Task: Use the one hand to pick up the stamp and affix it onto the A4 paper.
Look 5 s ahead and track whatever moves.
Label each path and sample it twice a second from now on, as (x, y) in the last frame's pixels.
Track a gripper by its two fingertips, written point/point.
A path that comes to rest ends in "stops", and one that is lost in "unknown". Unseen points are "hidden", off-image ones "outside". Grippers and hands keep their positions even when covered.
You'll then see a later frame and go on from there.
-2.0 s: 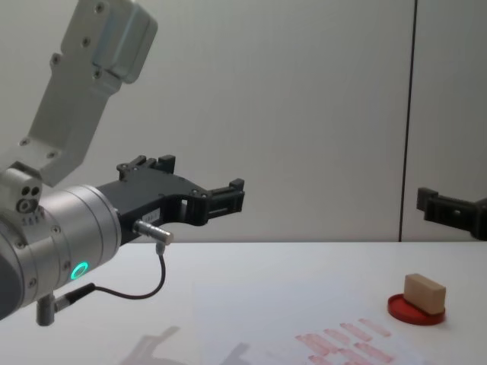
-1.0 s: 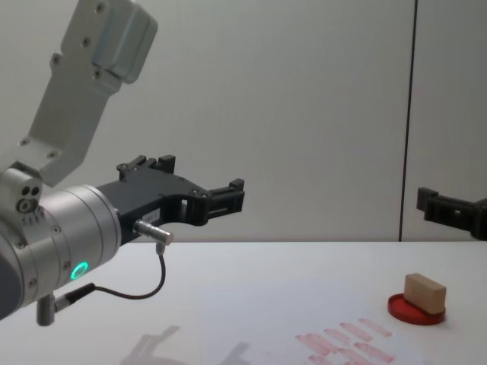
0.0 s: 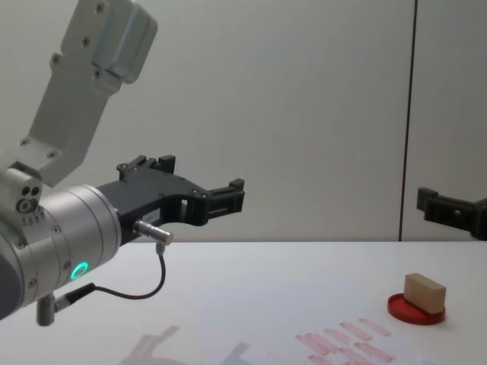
wooden block stamp: (425, 294) (425, 294) (425, 294) (425, 294) (425, 294) (425, 294) (430, 297) (434, 293) (420, 247) (388, 219) (351, 247)
round red ink pad: (416, 309) (416, 309) (416, 309) (416, 309) (416, 309) (417, 309) (424, 311) (428, 308) (427, 305) stops
right gripper: (424, 198)/(485, 180) (430, 202)/(485, 186) (435, 218)/(485, 205) (416, 244)/(474, 233) (405, 268)/(456, 260) (408, 282)/(437, 277) (415, 290)/(436, 285) (419, 285)/(439, 281) (406, 238)/(426, 235) (374, 211)/(394, 208) (337, 240)/(356, 236)

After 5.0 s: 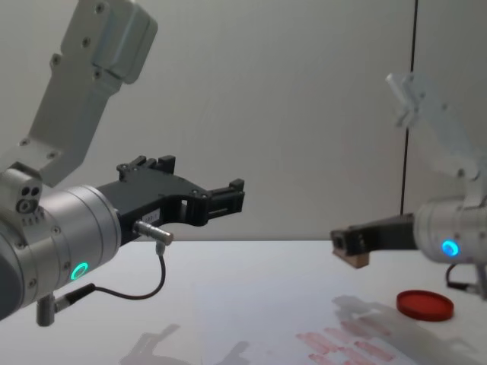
wooden block stamp: (351, 247) (323, 284) (319, 297) (320, 302) (320, 299) (316, 273) (328, 190) (373, 183) (407, 217) (418, 256) (422, 274)
round red ink pad: (425, 306) (425, 306) (424, 311) (425, 316) (425, 313) (427, 299) (425, 305) stops
right gripper: (337, 240)/(356, 236) (309, 278)/(328, 274) (304, 290)/(324, 286) (305, 297)/(325, 292) (306, 297)/(326, 291) (303, 271)/(322, 266) (314, 186)/(334, 183) (359, 179)/(378, 176) (393, 213)/(412, 210) (404, 252)/(424, 248) (405, 262)/(431, 256)

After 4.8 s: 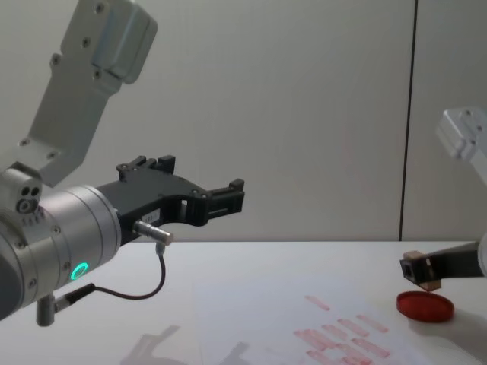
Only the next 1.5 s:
wooden block stamp: (422, 271) (422, 278) (423, 284) (424, 290)
right gripper: (407, 268)/(427, 264) (402, 252)/(436, 243) (397, 235)/(445, 223) (393, 218)/(454, 202)

